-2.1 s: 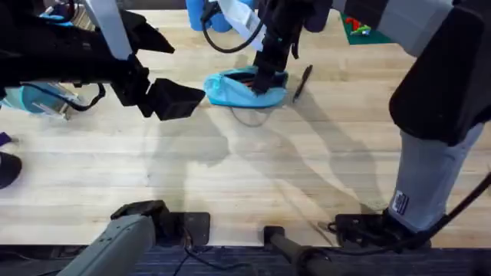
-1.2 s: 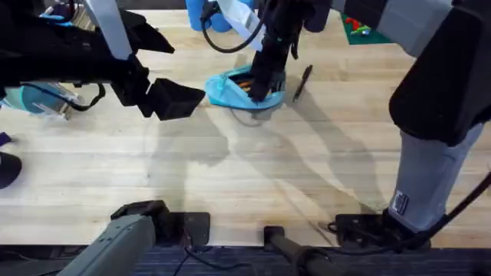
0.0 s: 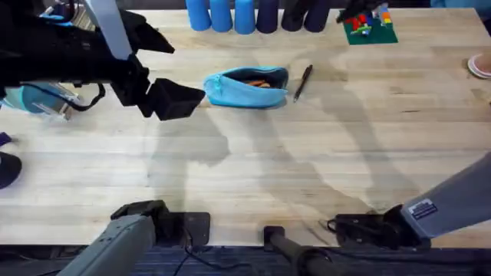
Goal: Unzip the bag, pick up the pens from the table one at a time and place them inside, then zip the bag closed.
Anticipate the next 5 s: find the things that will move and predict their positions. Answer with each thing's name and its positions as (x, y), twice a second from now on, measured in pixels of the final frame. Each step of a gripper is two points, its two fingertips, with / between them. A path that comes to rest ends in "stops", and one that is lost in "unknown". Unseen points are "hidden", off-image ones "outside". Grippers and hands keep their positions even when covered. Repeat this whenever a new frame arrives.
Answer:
black pen: (303, 83) (303, 83) (303, 83) (303, 83) (303, 83) (303, 83) (303, 83) (306, 84) (310, 85) (310, 80) (311, 68)
robot's right gripper: (297, 19)/(337, 18) (300, 18)/(341, 28) (308, 24)/(348, 37) (298, 40)/(333, 52) (292, 67)/(322, 80) (291, 75)/(319, 88) (295, 80)/(320, 92) (306, 86)/(316, 90) (310, 87)/(310, 87) (309, 85)/(309, 85) (310, 68)/(311, 68)

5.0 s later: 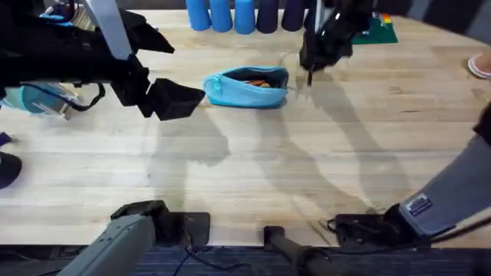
black pen: (311, 68) (295, 54) (279, 40) (269, 45) (264, 58) (261, 70) (256, 74) (250, 77) hidden hidden hidden
robot's right gripper: (310, 68)/(311, 68) (311, 34)/(311, 34) (287, 41)/(287, 41) (282, 58)/(282, 58) (272, 65)/(272, 65) (269, 75)/(269, 75) (264, 78)/(264, 78) (258, 81)/(258, 81) (256, 90)/(254, 74) (257, 98)/(253, 65) (255, 78)/(260, 40)

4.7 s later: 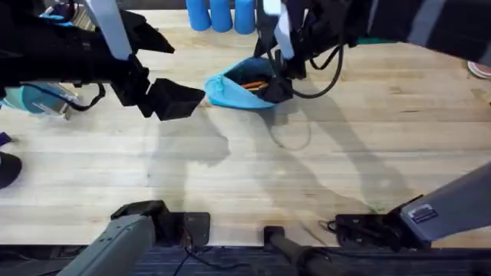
robot's left gripper: (175, 51)/(202, 88) (175, 51)/(202, 88) (175, 51)/(202, 88) (178, 62)/(203, 100) (155, 69)/(179, 109) (143, 75)/(164, 116) (155, 79)/(164, 118) stops
robot's right gripper: (256, 92)/(254, 58) (258, 67)/(272, 32) (258, 48)/(283, 20) (258, 48)/(284, 21) (263, 44)/(294, 24) (239, 52)/(276, 39) (225, 59)/(267, 60) (217, 58)/(260, 71) (195, 82)/(238, 86) (187, 84)/(227, 87) (188, 82)/(225, 85)

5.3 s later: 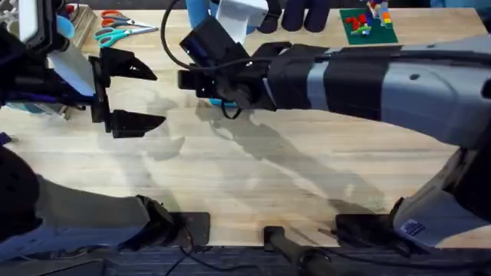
robot's left gripper: (157, 79)/(165, 115) (157, 79)/(165, 115) (157, 79)/(165, 115) (157, 79)/(165, 115) (160, 69)/(169, 106) (179, 52)/(188, 88) (200, 61)/(207, 90) (216, 58)/(221, 87) (222, 68)/(223, 77) (223, 73)/(223, 73) (223, 73)/(223, 73)
robot's right gripper: (195, 81)/(224, 84) (215, 82)/(215, 82) (214, 78)/(214, 78) (212, 68)/(212, 68) (212, 68)/(212, 68) (212, 68)/(212, 68) (212, 67)/(213, 67) (213, 67)/(213, 67) (213, 67)/(213, 67) (215, 65)/(215, 65) (236, 73)/(236, 73)

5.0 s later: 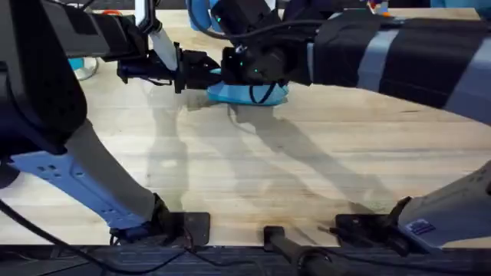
robot's left gripper: (223, 73)/(223, 73) (225, 74)/(225, 74) (225, 73)/(225, 73) (224, 73)/(224, 73) (224, 73)/(224, 73) (224, 73)/(224, 73) (224, 73)/(224, 73) (220, 59)/(226, 87) (219, 49)/(223, 75) (238, 41)/(237, 72) (245, 49)/(241, 80)
robot's right gripper: (236, 73)/(236, 73) (250, 73)/(250, 73) (262, 67)/(262, 67) (299, 56)/(299, 56) (319, 59)/(319, 59) (322, 47)/(329, 48) (311, 41)/(354, 46) stops

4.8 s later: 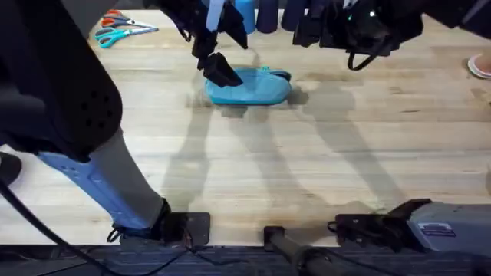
robot's left gripper: (248, 48)/(244, 80) (244, 48)/(241, 79) (252, 56)/(248, 83) (254, 63)/(251, 85) (252, 74)/(252, 74) stops
robot's right gripper: (310, 42)/(352, 47) (310, 42)/(352, 47) (310, 42)/(352, 47) (310, 42)/(353, 47) (309, 43)/(351, 48) (280, 40)/(318, 50) (271, 47)/(308, 54) (260, 60)/(292, 66) (257, 64)/(288, 70) (260, 65)/(284, 70) (265, 68)/(274, 70)

